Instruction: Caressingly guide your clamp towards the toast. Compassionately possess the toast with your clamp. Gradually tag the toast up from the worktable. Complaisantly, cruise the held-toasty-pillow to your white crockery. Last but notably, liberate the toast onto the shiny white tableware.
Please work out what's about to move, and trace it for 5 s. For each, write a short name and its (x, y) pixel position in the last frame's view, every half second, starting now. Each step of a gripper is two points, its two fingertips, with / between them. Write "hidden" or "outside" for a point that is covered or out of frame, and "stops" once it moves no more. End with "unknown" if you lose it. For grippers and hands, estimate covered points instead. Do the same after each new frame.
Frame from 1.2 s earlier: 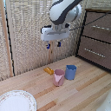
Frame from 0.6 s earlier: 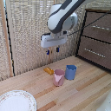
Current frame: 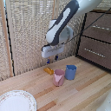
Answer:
golden-brown toy toast: (49, 71) (49, 71) (49, 71) (49, 71) (48, 66) (46, 60) (40, 56) (33, 52) (21, 67) (12, 87) (13, 100)
gripper: (56, 59)/(49, 62) (56, 66)/(49, 69) (53, 69)/(46, 72) (51, 71)/(47, 73) (51, 69)/(46, 71) (50, 59)/(44, 60) (46, 50)/(40, 51) (37, 50)/(29, 52) (25, 62)/(17, 65) (14, 86)/(3, 90) (14, 101)/(3, 107)

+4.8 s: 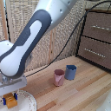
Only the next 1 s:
golden-brown toy toast: (10, 100) (16, 100) (17, 105)
gripper: (12, 100)/(1, 105) (19, 100)/(9, 105) (19, 106)/outside

